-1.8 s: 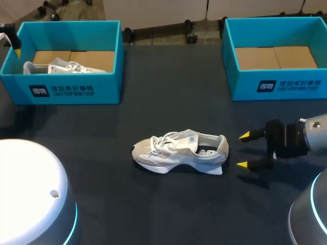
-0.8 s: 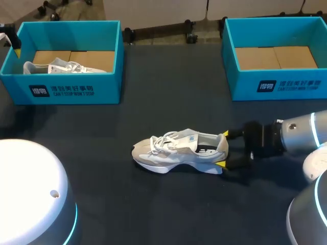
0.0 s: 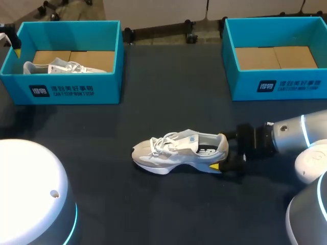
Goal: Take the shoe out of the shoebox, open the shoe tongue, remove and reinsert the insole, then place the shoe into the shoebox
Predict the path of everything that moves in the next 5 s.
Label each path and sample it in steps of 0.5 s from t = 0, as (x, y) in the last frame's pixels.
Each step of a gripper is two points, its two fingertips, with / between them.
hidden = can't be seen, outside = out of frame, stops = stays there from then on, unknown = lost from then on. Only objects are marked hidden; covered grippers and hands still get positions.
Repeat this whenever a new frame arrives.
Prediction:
robot's left gripper: (17, 56)/outside (17, 56)/outside (17, 56)/outside (17, 56)/outside (17, 56)/outside (17, 56)/outside (36, 52)/(9, 63) (44, 52)/(26, 70) (41, 52)/(37, 72) (44, 53)/(47, 73) (47, 57)/(64, 72)

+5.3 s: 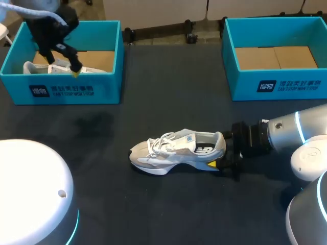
robot's left gripper: (55, 65)/(78, 75) (80, 83)/(106, 92) (103, 97)/(130, 104) (121, 108)/(149, 117) (123, 109)/(151, 118) (120, 112)/(149, 118) (137, 120)/(166, 125) (154, 125)/(183, 131) (165, 129)/(193, 136) (173, 134)/(200, 141) (174, 139)/(201, 146)

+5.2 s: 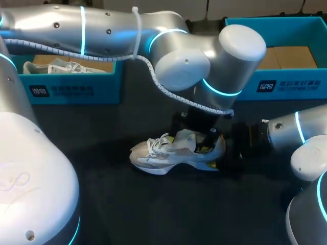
robot's left gripper: (173, 141)/(199, 148) (164, 139)/(189, 147) (157, 136)/(181, 143) (158, 137)/(167, 139) (153, 138)/(154, 138) (139, 143)/(149, 145) (128, 148)/(140, 149) (129, 151)/(140, 151) (125, 147)/(151, 149) (132, 141)/(160, 145) (138, 126)/(166, 131)

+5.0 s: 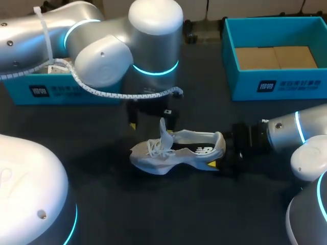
robot's left gripper: (138, 126)/(166, 131) (150, 108)/(172, 119) (168, 111)/(170, 114) (177, 115)/(177, 116) (180, 115)/(180, 115) (189, 125)/(189, 126) (193, 138)/(193, 138) (194, 148)/(194, 148) (194, 152)/(194, 153) (194, 154)/(194, 155) (194, 152)/(193, 159)

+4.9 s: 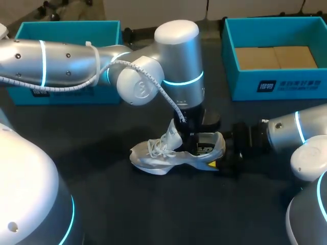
black and blue insole: (180, 151) (180, 151) (180, 151) (180, 151) (180, 150) (180, 147) (180, 145) (180, 144) (182, 143) (186, 143) (190, 143)
robot's left gripper: (194, 151)/(193, 158) (193, 153)/(191, 162) (192, 155)/(190, 161) (189, 155)/(189, 156) (187, 151)/(187, 152) (186, 146)/(186, 147) (185, 142)/(184, 143) (184, 138)/(184, 138) (188, 137)/(188, 137) (194, 138)/(194, 139) (199, 137)/(198, 142)

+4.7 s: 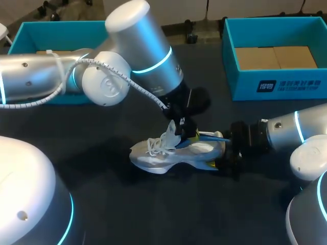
black and blue insole: (188, 143) (191, 143) (191, 143) (191, 144) (191, 144) (191, 143) (191, 143) (192, 139) (198, 129) (209, 119) (216, 105)
robot's left gripper: (196, 139)/(196, 140) (200, 136)/(199, 142) (200, 135)/(198, 147) (201, 137)/(199, 150) (202, 138)/(201, 150) (205, 137)/(204, 148) (207, 140)/(207, 144) (208, 137)/(208, 138) (215, 123)/(215, 125) (227, 113)/(227, 114) (237, 95)/(237, 96)

